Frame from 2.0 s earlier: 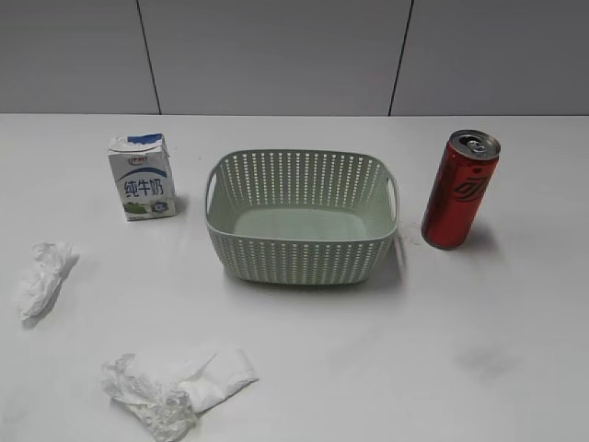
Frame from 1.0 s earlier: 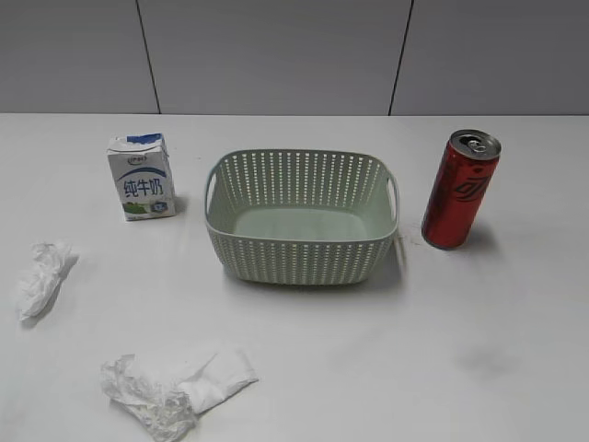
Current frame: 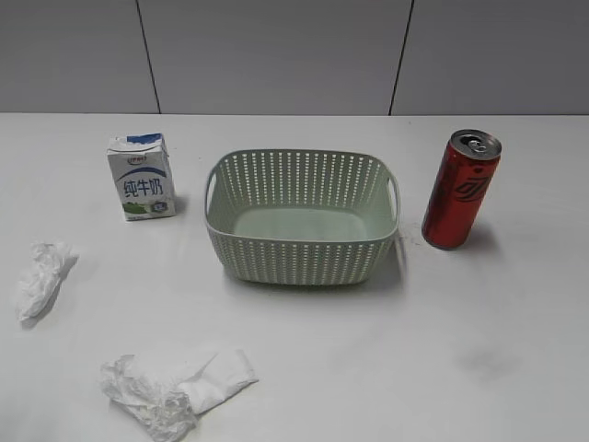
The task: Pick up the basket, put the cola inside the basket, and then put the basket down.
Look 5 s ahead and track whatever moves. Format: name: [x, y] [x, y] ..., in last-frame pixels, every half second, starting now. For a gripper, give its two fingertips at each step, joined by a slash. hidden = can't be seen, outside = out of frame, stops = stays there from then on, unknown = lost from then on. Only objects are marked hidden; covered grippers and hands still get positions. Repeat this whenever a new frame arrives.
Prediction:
green plastic basket: [302, 217] [302, 217] [302, 217] [301, 217] [299, 217] [300, 202] [307, 159] [284, 217] [272, 269] [276, 274] [276, 278]
robot's left gripper: outside outside [111, 100]/[156, 99] [188, 170]/[229, 171] [198, 209]/[232, 209] [217, 216]/[217, 216] [210, 176]/[210, 176] [174, 209]/[174, 209] [161, 282]/[161, 282] [173, 267]/[173, 267] [177, 276]/[177, 276]

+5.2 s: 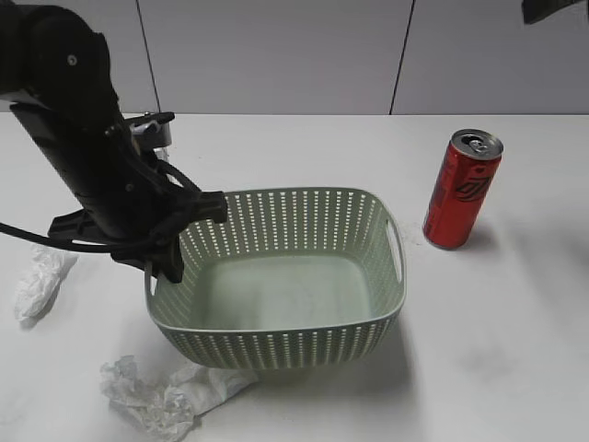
green plastic basket: [276, 278] [276, 278] [276, 278] [276, 280] [273, 285] [273, 285] [270, 288] stops
robot's left gripper: [177, 276]/[177, 276] [177, 276]/[177, 276] [177, 276]/[177, 276] [176, 278]/[176, 278] [173, 282]/[173, 282] [172, 282]/[172, 282] [171, 284]/[171, 284] [165, 284]/[165, 284] [166, 286]/[166, 286] [168, 283]/[168, 283] [169, 282]/[169, 282]
robot's right gripper: [532, 14]/outside [461, 132]/[508, 130] [473, 111]/[522, 108] [544, 17]/outside outside outside outside outside outside outside [496, 88]/[558, 83]

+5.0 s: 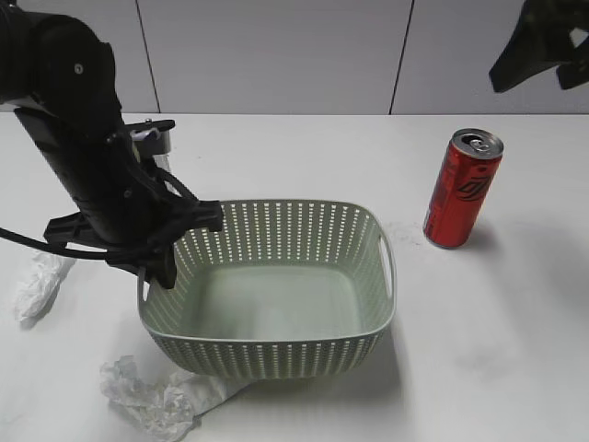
green plastic basket: [267, 289] [268, 288] [269, 286] [269, 286] [269, 286] [284, 282] [300, 278] [315, 275] [314, 275] [311, 279] [306, 283]
red cola can: [463, 189] [463, 189] [464, 188] [471, 183] [478, 179] [463, 165] [448, 151] [433, 137] [363, 219] [360, 240] [364, 262]
robot's left gripper: [169, 282]/[169, 282] [171, 279]/[171, 279] [171, 279]/[171, 279] [171, 279]/[171, 279] [171, 279]/[171, 279] [172, 278]/[172, 278] [177, 268]/[177, 268] [217, 265]/[217, 265] [217, 268]/[217, 268] [214, 268]/[214, 268] [211, 271]/[211, 271]
robot's right gripper: [496, 88]/[558, 83] [454, 121]/[514, 111] [444, 158]/[501, 150] [444, 176]/[487, 171] [458, 162]/[502, 156] [554, 74]/outside [541, 66]/outside [402, 121]/[454, 97] [329, 210]/[373, 186] [325, 245]/[366, 221] [314, 242]/[368, 213]

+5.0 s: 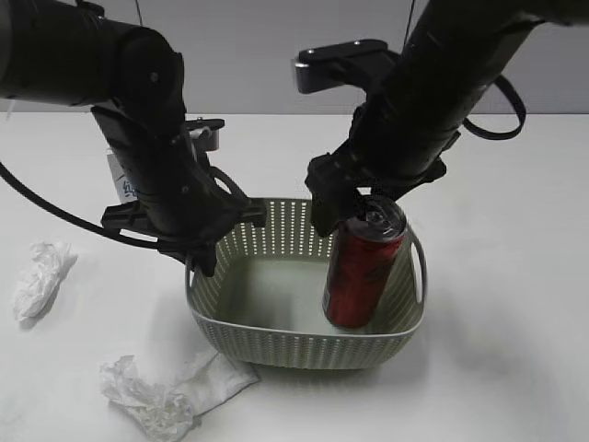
green plastic basket: [306, 283] [310, 290] [314, 290] [317, 286] [317, 288] [318, 289] [316, 278] [318, 245] [334, 230] stops
red cola can: [364, 262] [367, 265] [370, 262] [372, 259] [372, 259] [373, 260] [371, 248] [369, 217] [379, 204] [380, 209] [380, 209]
robot's left gripper: [211, 271]/[211, 271] [213, 279]/[213, 279] [216, 282]/[216, 282] [219, 279]/[219, 279] [217, 281]/[217, 281] [218, 283]/[218, 283] [219, 283]/[219, 283] [229, 229]/[229, 229] [247, 231]/[254, 230] [217, 212]/[274, 206] [105, 138]/[165, 144]
robot's right gripper: [314, 242]/[368, 213] [374, 89]/[434, 74] [582, 78]/outside outside outside outside outside stops

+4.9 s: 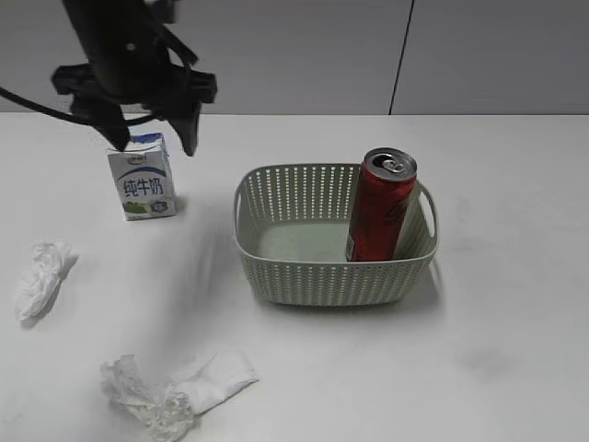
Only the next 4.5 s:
robot's left gripper: [136, 149]/[195, 153] outside/[26, 193] outside outside outside outside stops

